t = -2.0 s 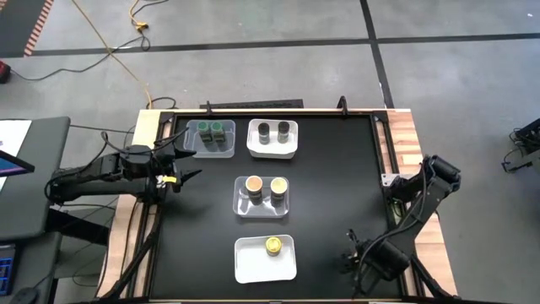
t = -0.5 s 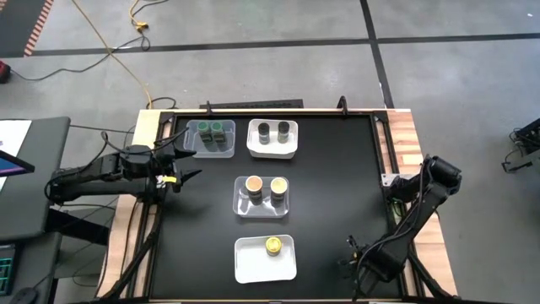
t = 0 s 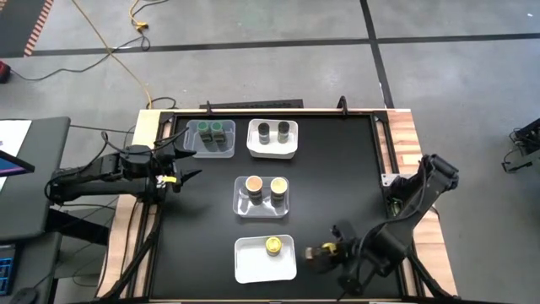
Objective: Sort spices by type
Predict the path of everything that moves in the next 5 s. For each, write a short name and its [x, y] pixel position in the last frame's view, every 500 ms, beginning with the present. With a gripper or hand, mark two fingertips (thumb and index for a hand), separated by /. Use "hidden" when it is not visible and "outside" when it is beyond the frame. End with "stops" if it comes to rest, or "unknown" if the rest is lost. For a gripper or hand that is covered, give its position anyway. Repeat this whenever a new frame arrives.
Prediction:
yellow-lidded spice jar: [321, 252] hidden hidden hidden hidden hidden hidden [268, 268] stops
robot's left gripper: [197, 153]/[202, 170] [197, 153]/[202, 170] [197, 153]/[202, 170] [197, 153]/[202, 170] [197, 153]/[202, 170] [197, 153]/[202, 170] [197, 153]/[202, 170] [197, 153]/[202, 170] [199, 151]/[205, 168] [216, 158]/[222, 174] [220, 155]/[225, 173]
robot's right gripper: [321, 258]/[335, 255] [270, 252]/[284, 247] [269, 268]/[284, 266] [274, 269]/[290, 267] [270, 270]/[285, 268] [267, 272]/[286, 270] [263, 274]/[284, 271] [285, 264]/[308, 260] [306, 252]/[325, 242] [319, 220]/[334, 210] [318, 198]/[325, 187]

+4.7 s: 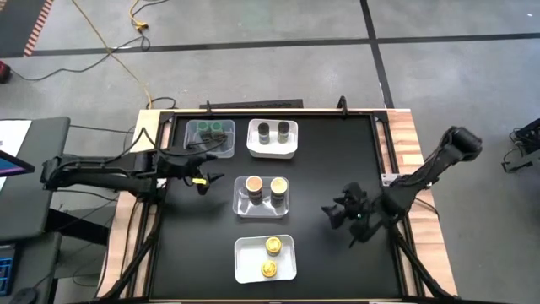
robot's left gripper: [218, 158]/[224, 174] [220, 155]/[224, 173] [224, 158]/[225, 177] [218, 158]/[222, 175] [215, 158]/[218, 176] [213, 167]/[213, 186] stops
robot's right gripper: [322, 209]/[334, 200] [323, 191]/[330, 176] [320, 170]/[331, 157] [313, 171]/[317, 155] [315, 168]/[316, 152] [321, 177]/[317, 160] [329, 187]/[321, 171] [332, 194]/[327, 176] [339, 181]/[338, 163] stops

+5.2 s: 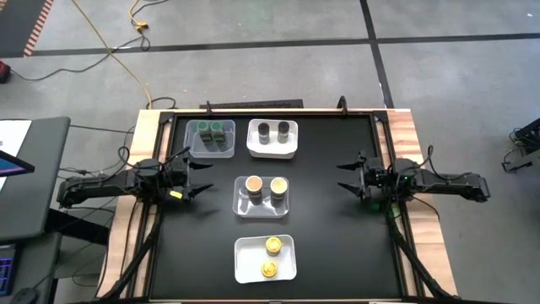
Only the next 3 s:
human hand: outside outside outside outside [1, 285]/[12, 279] [6, 297]/[19, 288] [9, 302]/[23, 294]

